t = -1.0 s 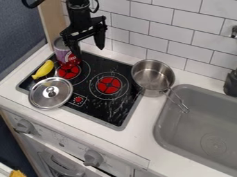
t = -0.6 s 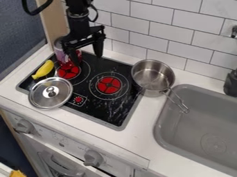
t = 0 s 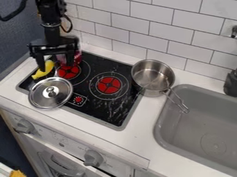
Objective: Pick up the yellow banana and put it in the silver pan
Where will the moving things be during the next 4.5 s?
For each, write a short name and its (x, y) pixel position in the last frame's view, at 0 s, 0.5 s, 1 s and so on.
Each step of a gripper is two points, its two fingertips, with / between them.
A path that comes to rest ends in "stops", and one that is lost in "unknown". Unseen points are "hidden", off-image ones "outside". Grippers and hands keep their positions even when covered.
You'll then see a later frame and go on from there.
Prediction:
yellow banana: (44, 70) (44, 70) (44, 70) (44, 71) (44, 71) (60, 62) (110, 54) (138, 66) (142, 73) (149, 78)
black robot gripper: (43, 71)/(70, 67) (33, 68)/(60, 66) (34, 72)/(56, 69) (40, 70)/(54, 69) (40, 69)/(53, 68) (56, 60)/(69, 58) (107, 52)/(121, 52) (134, 67)/(148, 68) (138, 74)/(152, 76) (136, 79)/(156, 80)

